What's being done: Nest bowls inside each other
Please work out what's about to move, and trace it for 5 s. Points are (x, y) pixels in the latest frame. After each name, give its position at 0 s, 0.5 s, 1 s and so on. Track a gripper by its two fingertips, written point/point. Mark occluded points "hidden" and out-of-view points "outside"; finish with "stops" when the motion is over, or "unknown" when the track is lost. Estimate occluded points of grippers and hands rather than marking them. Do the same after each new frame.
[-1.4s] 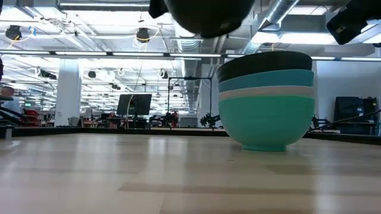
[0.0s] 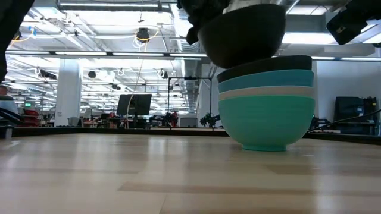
black bowl: (242, 37) (251, 50) (259, 64) (266, 75) stops
robot's left gripper: (227, 45)/(227, 45) (243, 57)/(243, 57) (246, 66)/(247, 64) (252, 50)/(255, 43) (237, 6)/outside outside outside outside outside (118, 6)/outside (146, 23)/(144, 17)
robot's right gripper: (353, 4)/(334, 20) (352, 5)/(334, 22) (352, 6)/(334, 22) (352, 6)/(334, 22) (368, 5)/(349, 26) outside outside outside outside/(378, 21) outside/(371, 24) outside

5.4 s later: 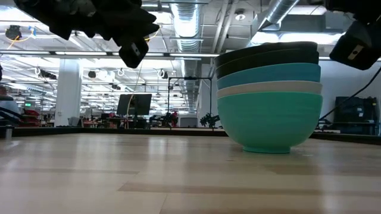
teal bowl: hidden hidden hidden hidden hidden hidden hidden (380, 37) (322, 6) (279, 14) (266, 44)
robot's left gripper: (158, 28)/(156, 21) (159, 25)/(157, 19) (162, 22)/(160, 15) (163, 22)/(161, 15) (163, 21)/(162, 15) (164, 18)/(162, 11) (165, 16)/(163, 9) (166, 17)/(165, 11) (166, 17)/(165, 11) (167, 12)/(166, 5) outside
robot's right gripper: outside outside outside outside outside outside outside outside (312, 0)/(312, 1) (263, 10)/(263, 10) (251, 43)/(251, 43)

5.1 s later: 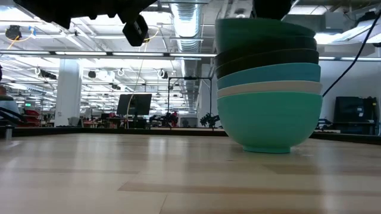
mint green bowl: (270, 121) (291, 121) (291, 121) (295, 121) stops
beige bowl: (270, 111) (291, 110) (291, 110) (295, 109) stops
blue bowl: (269, 95) (290, 93) (291, 93) (295, 91) stops
black bowl: (268, 81) (289, 79) (290, 78) (294, 76) stops
black bowl: (266, 70) (288, 67) (288, 66) (292, 63) stops
teal bowl: (265, 51) (286, 48) (288, 60) (292, 53) (294, 45) (295, 42) stops
robot's right gripper: (252, 47)/(252, 47) (266, 51)/(266, 52) (270, 47)/(267, 51) (265, 43)/(262, 47) (252, 2)/(249, 10) outside outside outside outside outside outside

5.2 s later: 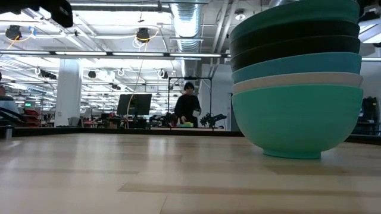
robot's left gripper: outside outside outside (80, 0)/outside (80, 14)/(74, 11) (75, 11)/(69, 7) (89, 44)/(86, 40) stops
robot's right gripper: outside outside (337, 4)/(328, 11) (328, 14)/(319, 21) (326, 16)/(318, 23) (326, 21)/(317, 27) (325, 25)/(317, 31) (325, 34)/(317, 40) stops

